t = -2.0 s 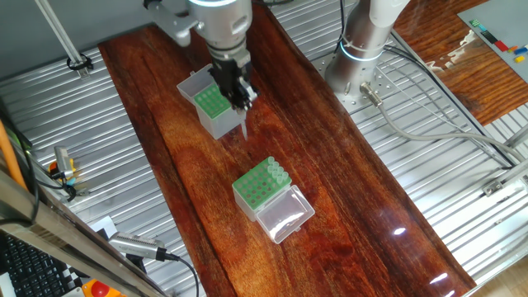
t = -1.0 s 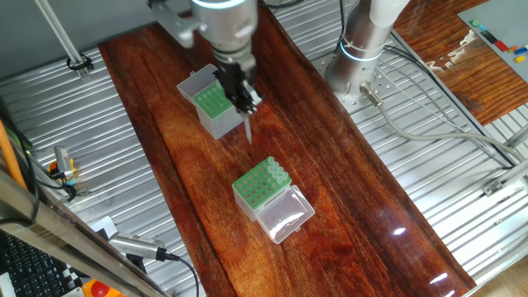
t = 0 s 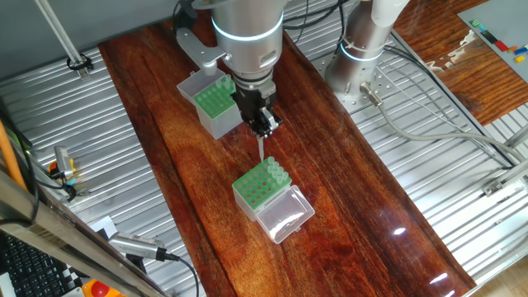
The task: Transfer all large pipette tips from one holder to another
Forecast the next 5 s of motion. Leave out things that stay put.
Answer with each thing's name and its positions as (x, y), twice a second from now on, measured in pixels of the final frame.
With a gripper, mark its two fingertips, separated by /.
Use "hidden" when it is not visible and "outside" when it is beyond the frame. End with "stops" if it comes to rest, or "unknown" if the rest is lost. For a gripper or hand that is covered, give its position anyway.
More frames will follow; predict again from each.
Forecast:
clear pipette tip: (261, 148) (262, 151) (264, 153) (265, 158) (266, 162) stops
gripper: (260, 135)/(257, 132) (263, 139)/(260, 137) (263, 140)/(261, 137) (263, 144)/(258, 138) (265, 143)/(256, 134) (264, 143)/(256, 134) (264, 143)/(256, 134) (264, 143)/(256, 134) (256, 128)/(251, 123) (253, 118)/(248, 114) (254, 117)/(249, 112)

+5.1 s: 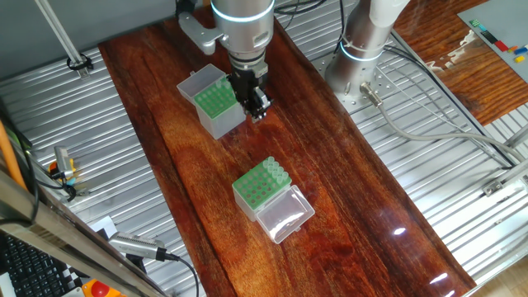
gripper: (254, 118)/(249, 113) (238, 101)/(233, 97) (234, 98)/(229, 94) (227, 93)/(223, 88) (219, 80)/(214, 76) (218, 79)/(214, 75) (216, 81)/(212, 76) (216, 84)/(213, 79) (219, 86)/(214, 80) stops

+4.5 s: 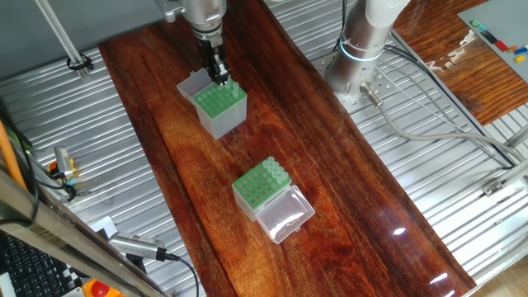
clear pipette tip: (219, 85) (219, 85) (219, 84) (218, 83) (216, 79) (216, 74) (215, 68) (214, 65) (214, 65) (220, 78) (231, 99)
gripper: (220, 88)/(215, 80) (220, 86)/(217, 82) (220, 86)/(217, 82) (217, 79)/(216, 77) (215, 68)/(213, 66) (213, 61)/(212, 59) (214, 52)/(212, 50) (212, 51)/(210, 49) (212, 51)/(210, 49) (218, 66)/(216, 63) (234, 92)/(233, 90)

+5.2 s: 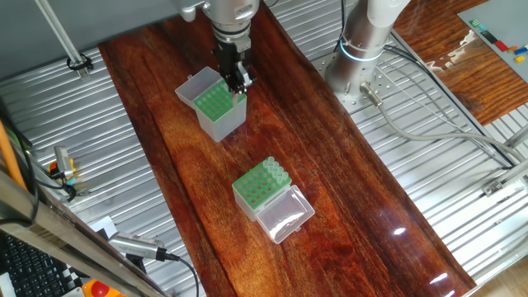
clear pipette tip: (236, 107) (239, 112) (258, 136) (262, 140) (273, 162) (278, 167) (277, 168) (275, 169) (274, 170) (274, 172) (274, 175)
gripper: (235, 93)/(233, 90) (240, 99)/(237, 97) (262, 125)/(259, 123) (262, 125)/(260, 123) (276, 151)/(273, 149) (280, 157)/(277, 154) (278, 160)/(275, 158) (280, 159)/(277, 156) (279, 159)/(277, 157) (277, 164)/(274, 161) (276, 169)/(273, 166)

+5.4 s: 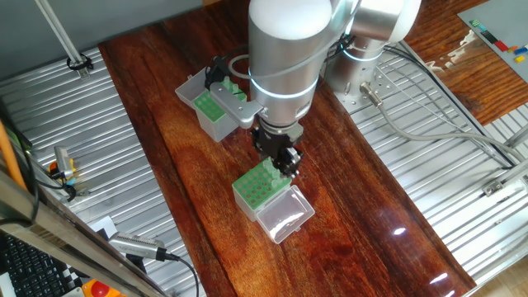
gripper: (280, 171)/(268, 160) (278, 152)/(265, 142) (277, 152)/(264, 143) (272, 148)/(260, 137) (261, 118)/(254, 113) (258, 116)/(254, 113) (252, 108)/(241, 100) (249, 93)/(237, 86) (249, 91)/(236, 84) (238, 84)/(225, 78) (236, 82)/(223, 78)

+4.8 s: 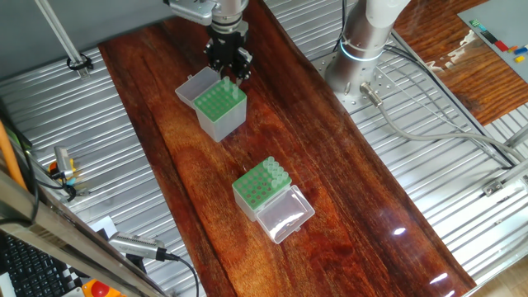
gripper: (236, 82)/(223, 78) (236, 82)/(223, 77) (236, 83)/(224, 76) (235, 83)/(223, 77) (242, 90)/(230, 85) (246, 93)/(234, 88) (244, 96)/(232, 91) (241, 97)/(234, 94) (236, 91)/(233, 90) (233, 81)/(230, 80) (235, 74)/(232, 73)

